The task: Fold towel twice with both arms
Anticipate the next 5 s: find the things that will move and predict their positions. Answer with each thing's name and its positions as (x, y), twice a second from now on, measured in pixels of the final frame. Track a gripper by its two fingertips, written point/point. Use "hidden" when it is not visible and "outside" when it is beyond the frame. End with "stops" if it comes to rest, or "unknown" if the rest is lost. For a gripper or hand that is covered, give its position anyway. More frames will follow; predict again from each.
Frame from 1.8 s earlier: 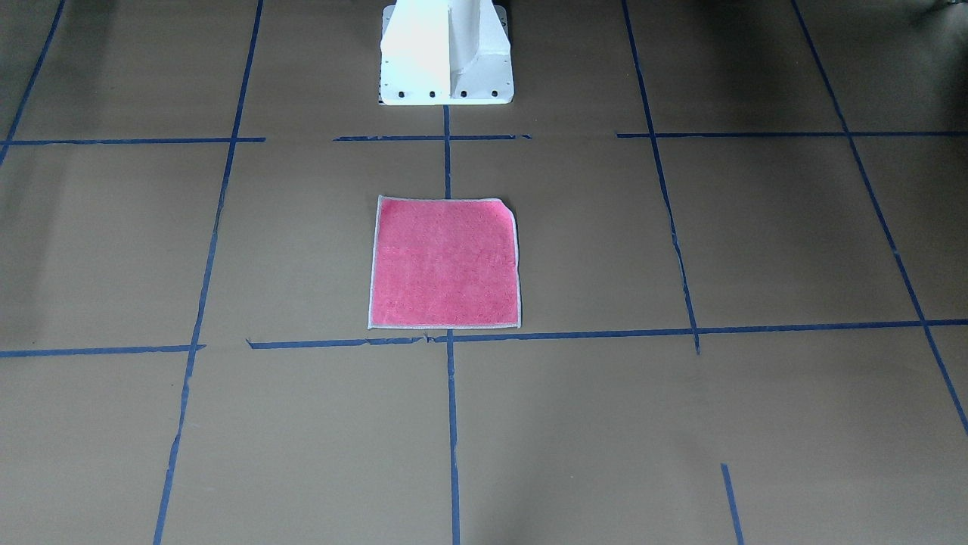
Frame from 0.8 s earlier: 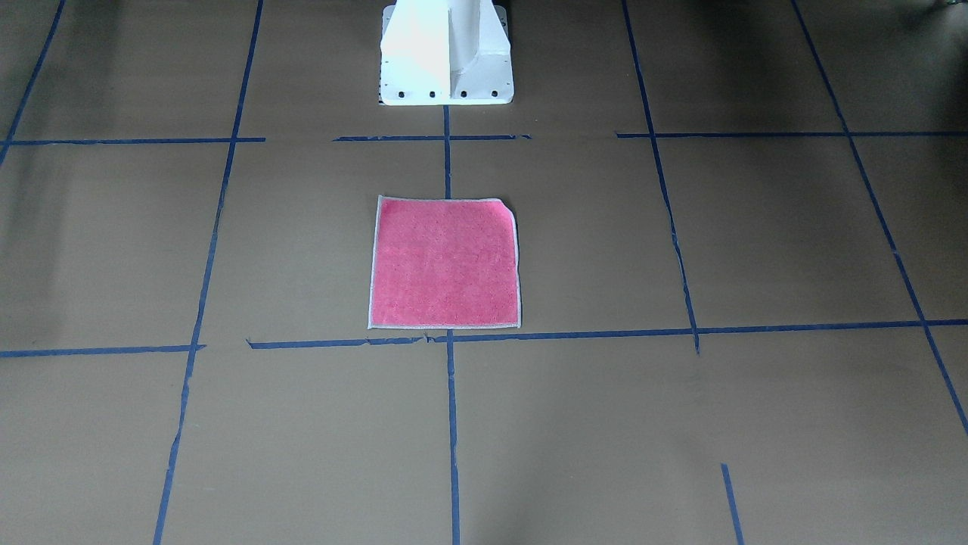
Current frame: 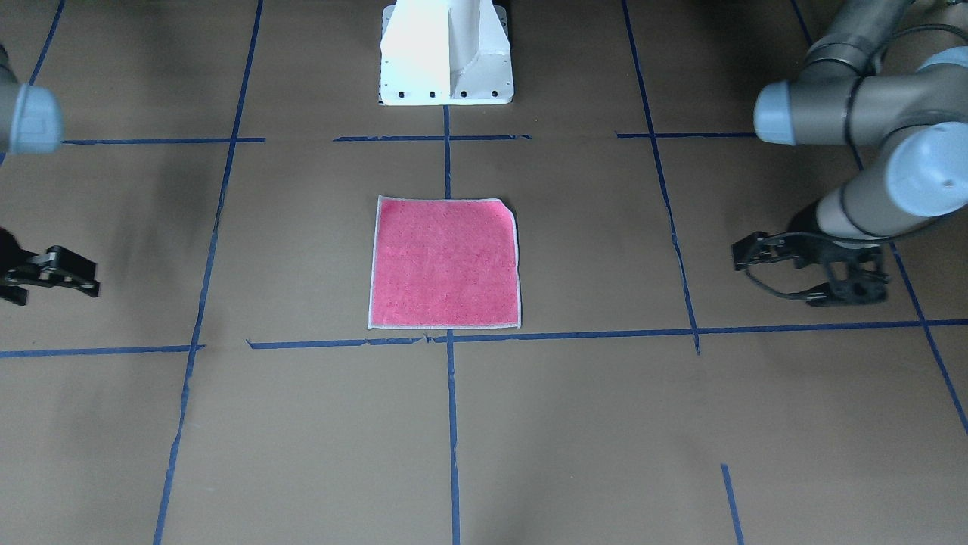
robot's left gripper: (801, 264)/(745, 265) (668, 244)/(616, 254) (573, 217)/(528, 237) (519, 191)/(481, 217) (509, 182)/(473, 210) (521, 189)/(486, 216) (523, 192)/(487, 217) (526, 193)/(489, 217) (518, 199)/(494, 214) (514, 201)/(496, 212) (510, 203)/(499, 209)
robot's right gripper: (94, 289)/(28, 297) (216, 259)/(156, 257) (326, 225)/(273, 215) (372, 195)/(324, 178) (381, 205)/(334, 188) (388, 220)/(343, 204) (396, 214)/(351, 198) stops

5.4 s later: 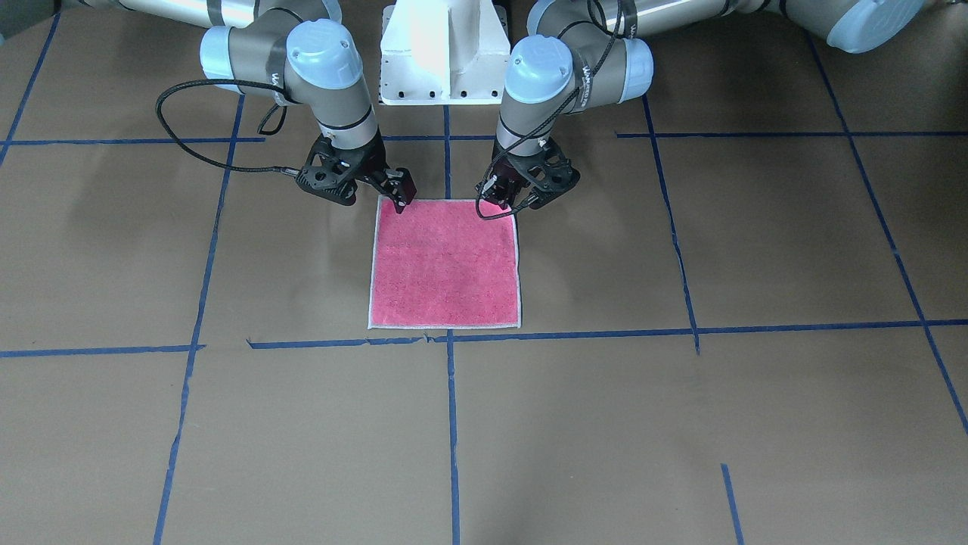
robot's right gripper: (400, 210)/(356, 194) (399, 209)/(355, 193) (403, 209)/(361, 193) (409, 211)/(370, 196) (407, 212)/(367, 197) (403, 211)/(365, 197) (401, 208)/(365, 194) (399, 207)/(370, 195) (396, 205)/(375, 197) (391, 204)/(382, 200) (388, 204)/(384, 203)

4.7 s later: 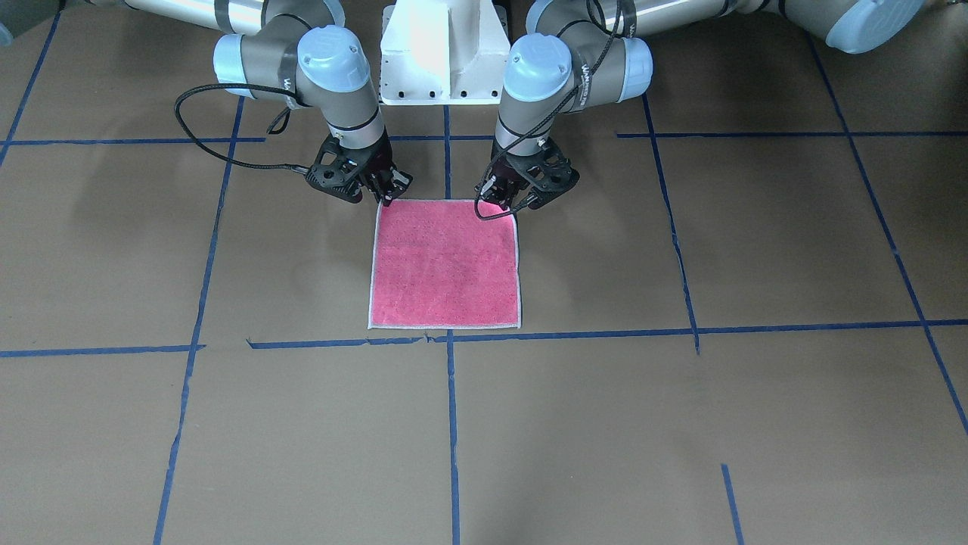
robot's right gripper: (390, 204)/(383, 201) (386, 204)/(386, 204) (385, 204)/(385, 204) (385, 208)/(384, 208) (386, 213)/(385, 212) (384, 215)/(384, 214) (381, 202)/(381, 202) (380, 197)/(380, 197) (382, 190)/(382, 190) stops

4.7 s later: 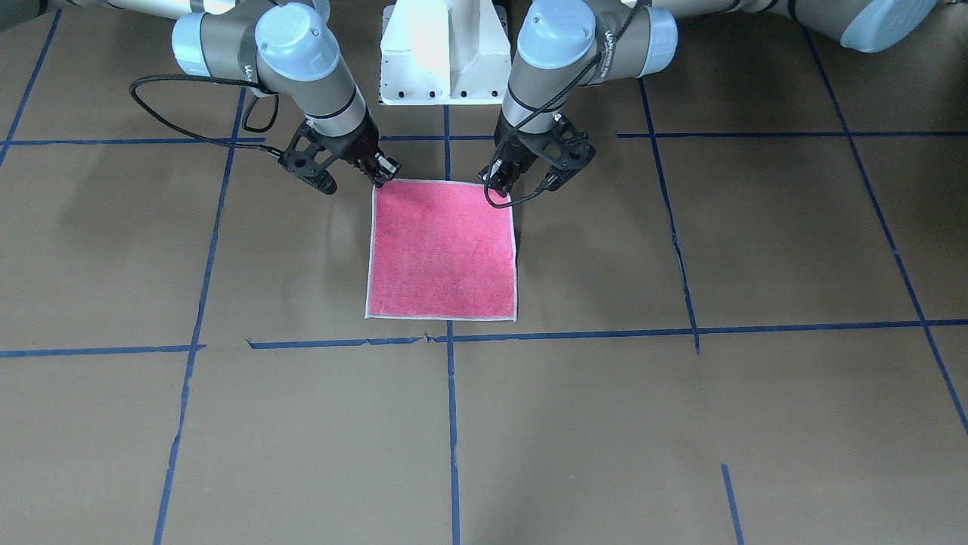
pink and gray towel: (442, 251) (442, 255) (442, 259) (442, 265) (442, 271) (442, 275) (442, 280) stops
robot's left gripper: (502, 195)/(501, 195) (497, 195)/(497, 195) (496, 205)/(496, 206) (500, 216)/(500, 216) (505, 229)/(505, 230) (503, 241)/(503, 241) (497, 250)/(497, 251) (497, 263)/(497, 263) (500, 273)/(500, 273) (501, 285)/(500, 286) (501, 293)/(501, 294)
robot's right gripper: (381, 183)/(381, 183) (379, 192)/(379, 192) (376, 207)/(375, 207) (379, 212)/(379, 212) (368, 224)/(367, 224) (370, 233)/(370, 233) (382, 241)/(382, 241) (380, 252)/(380, 252) (374, 262)/(374, 262) (373, 270)/(373, 270) (370, 271)/(370, 271)

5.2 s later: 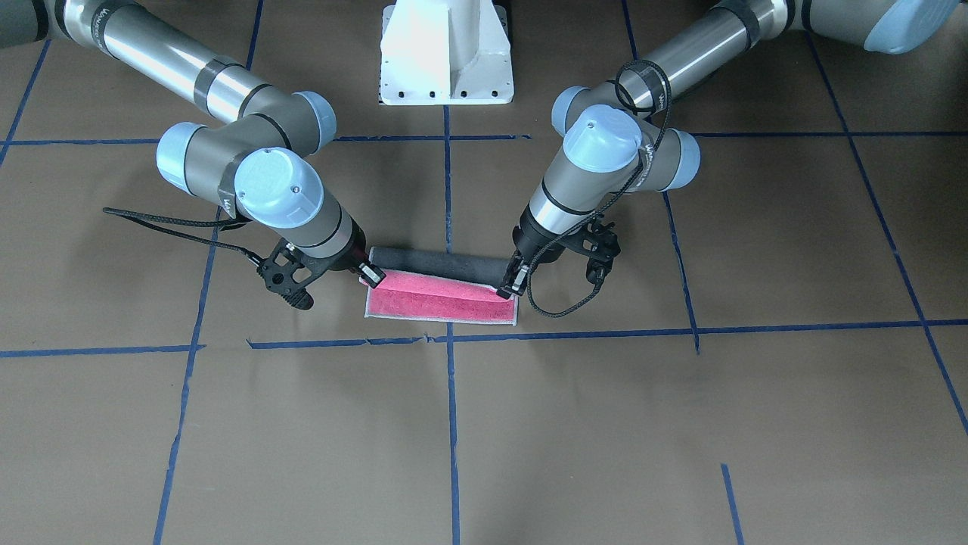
robot's left gripper: (502, 296)/(502, 296) (506, 296)/(501, 307) (519, 286)/(505, 323) (541, 284)/(515, 313) (557, 277)/(518, 291) (543, 271)/(500, 278) (529, 270)/(486, 276) (526, 269)/(489, 274) (524, 269)/(491, 274) (518, 271)/(494, 274) (510, 272)/(499, 273)
robot's right gripper: (368, 273)/(368, 272) (375, 281)/(365, 272) (376, 308)/(341, 277) (316, 345)/(276, 309) (243, 331)/(195, 309) (220, 325)/(169, 306) (219, 324)/(169, 305) (206, 322)/(155, 305) (166, 319)/(113, 306) (160, 320)/(106, 307) (157, 322)/(104, 308)

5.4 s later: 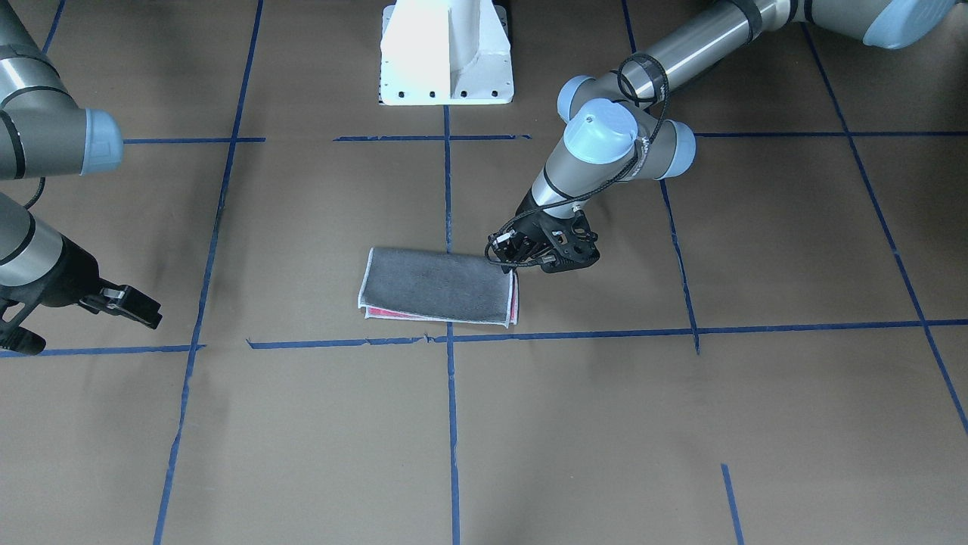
pink and gray towel: (440, 286) (435, 283) (427, 282) (415, 282) (409, 282) stops
robot's left gripper: (505, 271)/(505, 271) (493, 255)/(492, 255) (463, 254)/(462, 254) (415, 253)/(414, 253) (398, 255)/(398, 255) (380, 255)/(379, 254) (377, 253)/(375, 253) (383, 260)/(349, 242) (442, 273)/(390, 247) (579, 287)/(517, 264) (788, 296)/(722, 274)
robot's right gripper: (156, 322)/(102, 308) (152, 323)/(98, 309) (147, 325)/(93, 311) (129, 329)/(75, 313) (108, 328)/(54, 312) (103, 329)/(49, 313) (98, 329)/(44, 313) (103, 330)/(48, 314) (113, 329)/(57, 317) (31, 330)/outside outside

